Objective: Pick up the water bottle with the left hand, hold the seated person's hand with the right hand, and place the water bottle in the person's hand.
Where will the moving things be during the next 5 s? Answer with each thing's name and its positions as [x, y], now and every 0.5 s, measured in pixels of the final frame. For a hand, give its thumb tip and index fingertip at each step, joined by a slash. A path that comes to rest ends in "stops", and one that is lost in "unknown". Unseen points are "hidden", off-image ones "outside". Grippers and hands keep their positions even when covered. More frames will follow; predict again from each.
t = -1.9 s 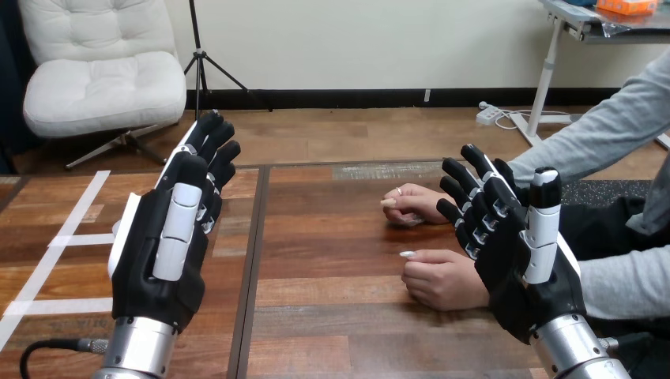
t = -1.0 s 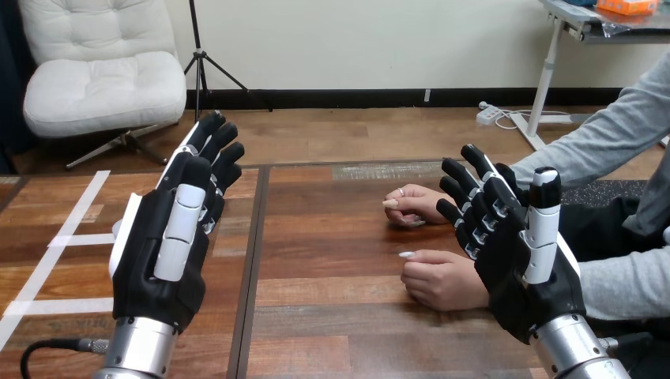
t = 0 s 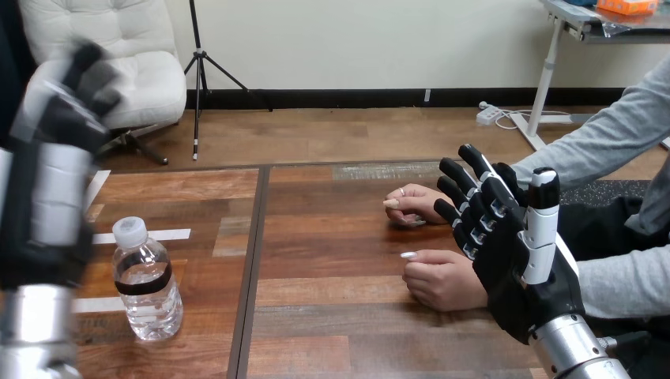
clear water bottle with black band: [147, 282] [147, 282] [147, 282] [147, 282] [147, 282] [147, 282] [147, 282] [148, 281] [151, 279] [154, 277] [159, 274]
left robot hand: [75, 120]/[84, 43] [22, 115]/[24, 46] [0, 119]/[0, 57] [3, 123]/[0, 72] [35, 144]/[4, 101] [55, 161]/[32, 134] [65, 179]/[48, 166] [76, 194]/[59, 190] [92, 204]/[71, 203] [108, 214]/[83, 216] [120, 218]/[90, 222]

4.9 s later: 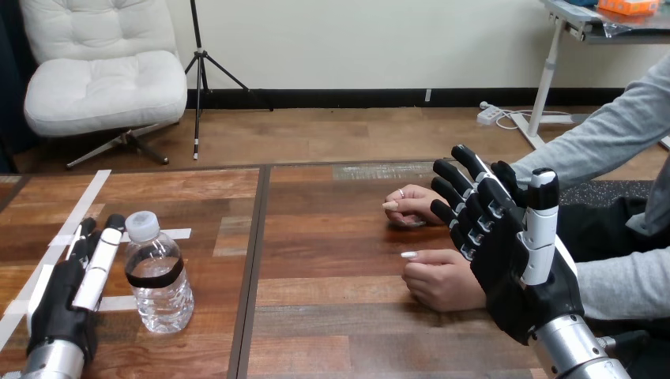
left robot hand: [117, 217]/[89, 220] [131, 221]/[95, 230] [135, 223]/[91, 230] [121, 220]/[89, 223] [107, 218]/[87, 218] [94, 220]/[80, 221] [82, 220]/[72, 219] [86, 219]/[75, 212] [99, 222]/[84, 208] [111, 226]/[92, 207] [133, 238]/[96, 211]

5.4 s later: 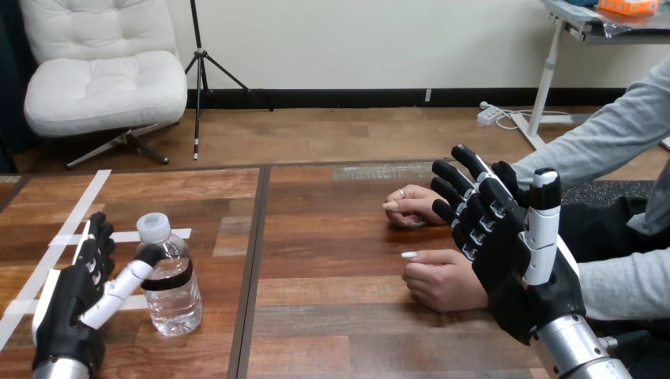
clear water bottle with black band: [167, 276] [167, 276] [167, 276] [167, 276] [167, 275] [168, 274] [169, 272] [170, 271] [173, 268] [177, 267] [180, 268]
left robot hand: [159, 249]/[99, 214] [174, 262]/[106, 214] [188, 274]/[112, 215] [197, 280]/[119, 218] [201, 280]/[128, 222] [207, 275]/[136, 221] [213, 267]/[142, 217] [220, 259]/[149, 214] [226, 259]/[171, 207] [233, 267]/[195, 214] [234, 273]/[210, 228]

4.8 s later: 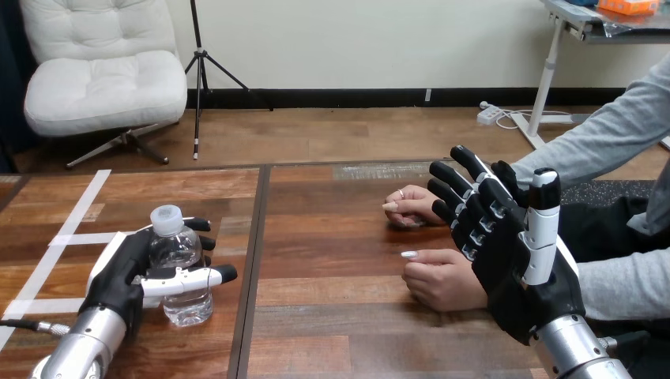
clear water bottle with black band: [180, 268] [181, 268] [178, 269] [177, 267] [176, 263] [176, 258] [176, 249] [178, 244] [183, 244] [188, 236] [191, 228]
left robot hand: [234, 272]/[208, 225] [233, 274]/[211, 231] [233, 273]/[211, 240] [234, 269]/[210, 240] [234, 263]/[210, 236] [235, 257]/[209, 230] [237, 246]/[208, 220] [241, 241]/[210, 215] [246, 239]/[215, 214] [252, 232]/[221, 204] [257, 225]/[225, 197]
right robot hand: [544, 172]/[452, 149] [544, 172]/[452, 149] [544, 172]/[452, 149] [544, 172]/[452, 149] [544, 172]/[452, 149] [544, 172]/[452, 149] [542, 173]/[453, 148] [523, 184]/[450, 151] [471, 212]/[437, 169] [455, 225]/[439, 169] [451, 237]/[451, 171]

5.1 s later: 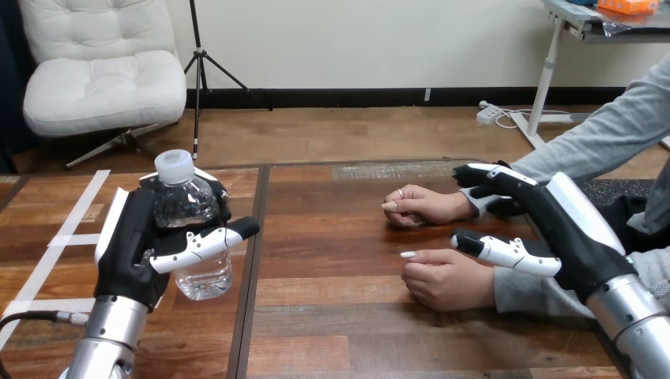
clear water bottle with black band: [192, 227] [192, 229] [192, 233] [192, 232] [192, 231] [191, 233] [189, 240] [191, 242] [188, 232] stops
left robot hand: [258, 224]/[226, 196] [258, 225]/[226, 196] [258, 230]/[227, 201] [258, 229]/[227, 200] [259, 228]/[227, 199] [258, 231]/[226, 202] [255, 238]/[224, 208] [258, 240]/[226, 210] [259, 233]/[227, 202] stops
right robot hand: [452, 240]/[454, 172] [454, 248]/[467, 180] [456, 260]/[470, 192] [463, 267]/[480, 202] [465, 277]/[480, 214] [465, 284]/[479, 218] [462, 285]/[475, 220] [468, 286]/[477, 218] [471, 298]/[477, 223] [478, 306]/[481, 230] [484, 311]/[485, 234]

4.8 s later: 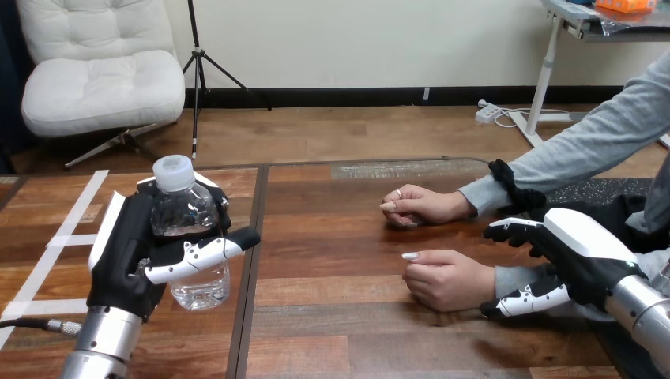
right robot hand: [482, 310]/[484, 233] [487, 312]/[487, 236] [490, 314]/[490, 239] [491, 314]/[493, 242] [492, 315]/[495, 245] [491, 320]/[492, 251] [488, 320]/[489, 253] [484, 322]/[482, 257] [484, 322]/[478, 257] [484, 322]/[475, 258] [485, 322]/[472, 259]

